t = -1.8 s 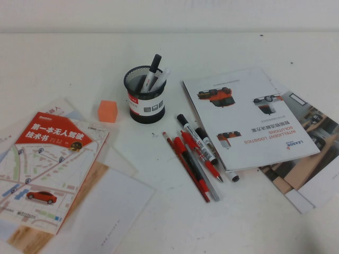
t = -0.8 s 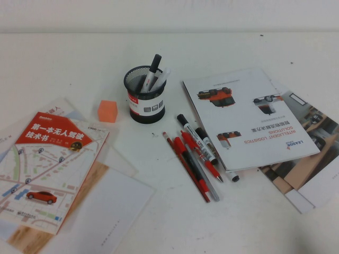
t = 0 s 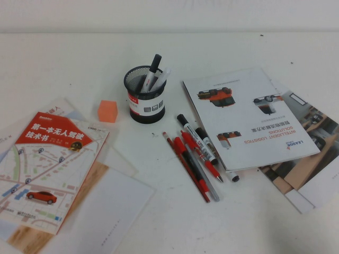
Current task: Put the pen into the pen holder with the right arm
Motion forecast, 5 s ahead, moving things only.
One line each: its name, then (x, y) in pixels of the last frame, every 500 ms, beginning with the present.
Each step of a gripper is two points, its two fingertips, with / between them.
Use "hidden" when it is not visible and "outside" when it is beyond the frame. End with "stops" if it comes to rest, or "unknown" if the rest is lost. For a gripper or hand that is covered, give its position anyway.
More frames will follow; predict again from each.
dark red pencil with eraser: (186, 167) (186, 167) (186, 167) (186, 167) (186, 167) (186, 167) (187, 166) (182, 167) (167, 152) (150, 107) (142, 55)
robot's right gripper: outside outside outside (254, 171)/(254, 171) (193, 163)/(208, 154) (167, 167)/(181, 157) (170, 170)/(184, 160) (177, 168)/(184, 163) (174, 163)/(176, 162) (141, 103)/(143, 103) (138, 41)/(140, 40)

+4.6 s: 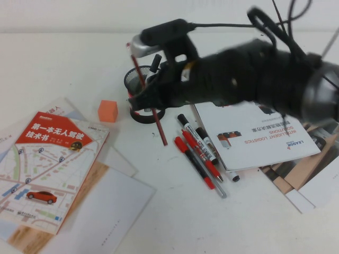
dark red pencil with eraser: (147, 95) (140, 45) (133, 47) (140, 57) (147, 68) stops
robot's right gripper: (146, 93)/(148, 92) (139, 45)/(141, 45) (133, 42)/(135, 41) (130, 49)/(144, 44) (176, 38)/(176, 38) (242, 94)/(242, 94) (331, 188)/(331, 188) outside outside outside outside

